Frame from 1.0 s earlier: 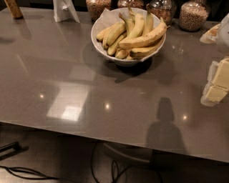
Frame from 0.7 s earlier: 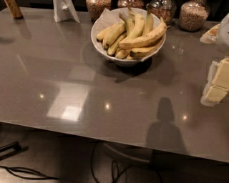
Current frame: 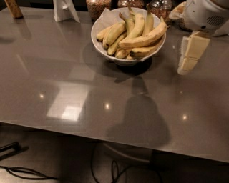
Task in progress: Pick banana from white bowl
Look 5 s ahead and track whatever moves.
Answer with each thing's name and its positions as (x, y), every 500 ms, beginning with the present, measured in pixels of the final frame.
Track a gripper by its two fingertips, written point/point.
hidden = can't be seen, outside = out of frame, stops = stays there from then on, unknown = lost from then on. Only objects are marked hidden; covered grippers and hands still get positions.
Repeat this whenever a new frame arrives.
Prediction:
robot gripper: (181, 73)/(170, 17) (173, 63)/(159, 8) (171, 61)/(156, 5) (170, 57)/(152, 5) (165, 51)/(145, 8) (159, 44)/(146, 20) (159, 43)/(146, 23) (159, 41)/(146, 22) (159, 40)/(146, 22) (160, 44)/(147, 27) (160, 44)/(150, 30)

